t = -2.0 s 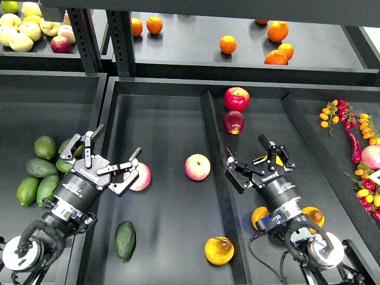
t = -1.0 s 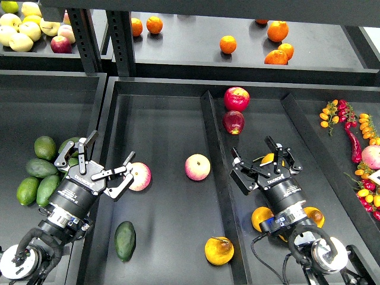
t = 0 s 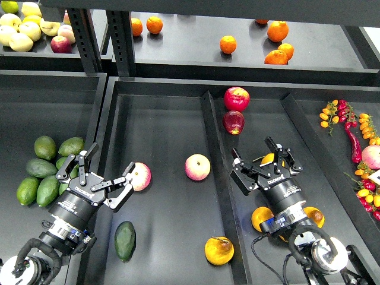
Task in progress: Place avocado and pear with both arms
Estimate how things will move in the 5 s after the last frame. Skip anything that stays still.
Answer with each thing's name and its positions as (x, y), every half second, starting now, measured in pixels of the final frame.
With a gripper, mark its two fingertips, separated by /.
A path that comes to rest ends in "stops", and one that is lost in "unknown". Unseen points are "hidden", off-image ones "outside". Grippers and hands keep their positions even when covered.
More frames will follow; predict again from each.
dark green avocado: (125, 241) (125, 241) (125, 241) (125, 241) (125, 241) (125, 241) (125, 241) (125, 241) (126, 244) (130, 240) (134, 219)
left gripper: (96, 144)/(133, 163) (122, 138)/(150, 170) (156, 138)/(151, 177) (150, 166)/(134, 187) (140, 205)/(111, 202) (142, 227)/(112, 225) (142, 237)/(112, 236) (142, 244)/(112, 244) (141, 244)/(115, 247) (140, 237)/(120, 244) (144, 216)/(124, 224)
right gripper: (233, 148)/(268, 138) (233, 150)/(267, 139) (237, 136)/(271, 127) (252, 115)/(287, 107) (266, 93)/(303, 87) (263, 96)/(300, 90) (263, 97)/(299, 91) (262, 102)/(299, 96) stops

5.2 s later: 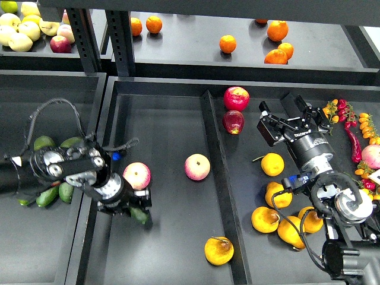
dark green avocado: (135, 210) (106, 163) (49, 179) (50, 188) (54, 194) (49, 211) (36, 214) (50, 216) hidden hidden hidden
left gripper: (145, 207)/(125, 215) (117, 157)/(100, 169) (60, 173)/(43, 186) (60, 182)/(43, 196) (66, 172)/(46, 189) (70, 122)/(47, 154) (91, 94)/(86, 135) (112, 118)/(131, 153) (109, 138)/(139, 165) (99, 144)/(131, 170) (99, 142)/(131, 169)
right gripper: (262, 102)/(299, 97) (259, 104)/(295, 97) (254, 107)/(289, 99) (254, 107)/(289, 100) (253, 109)/(289, 102) (249, 113)/(285, 105) (242, 126)/(276, 115) (238, 154)/(267, 132) (243, 196)/(256, 201) (236, 227)/(237, 268) (232, 231)/(233, 270)

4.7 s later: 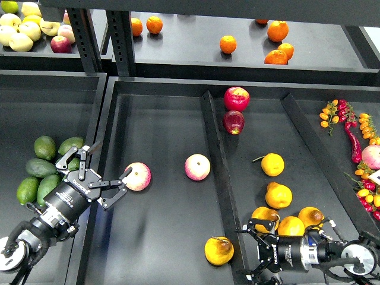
yellow pear: (219, 251) (219, 251) (219, 251) (218, 251) (215, 247) (212, 241) (213, 240) (213, 240) (213, 240) (211, 241) (210, 241)
left gripper: (99, 142)/(131, 169) (99, 142)/(131, 169) (99, 142)/(131, 168) (99, 142)/(131, 168) (98, 143)/(130, 169) (98, 145)/(130, 171) (98, 145)/(130, 171) (98, 147)/(130, 172) (98, 148)/(129, 173) stops
right gripper: (236, 231)/(237, 272) (230, 232)/(230, 269) (223, 232)/(223, 265) (221, 238)/(221, 262) (218, 237)/(218, 256) (219, 224)/(218, 240) (229, 213)/(227, 238) (222, 221)/(218, 255) (216, 223)/(212, 257) (213, 227)/(209, 253) (211, 228)/(208, 250)

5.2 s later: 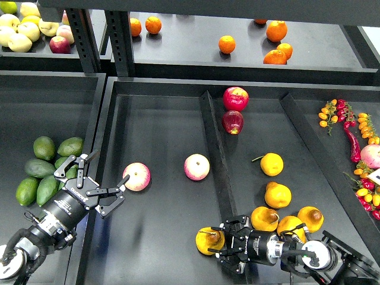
yellow pear: (210, 241) (214, 212) (242, 207) (267, 241) (274, 250) (271, 253) (273, 252) stops
left gripper: (97, 150)/(129, 176) (97, 151)/(129, 176) (97, 152)/(129, 177) (97, 153)/(129, 178) (97, 153)/(129, 178) (97, 153)/(129, 178) (97, 153)/(129, 178) (100, 156)/(131, 182) (103, 160)/(133, 186) (105, 161)/(135, 188) (109, 165)/(139, 193)
right gripper: (211, 228)/(208, 250) (216, 202)/(213, 217) (245, 197)/(241, 212) (270, 230)/(266, 246) (276, 239)/(273, 255) (272, 243)/(269, 259) (272, 241)/(268, 259) (272, 188)/(257, 211) (270, 144)/(245, 170) (257, 148)/(229, 167) (251, 148)/(222, 169)

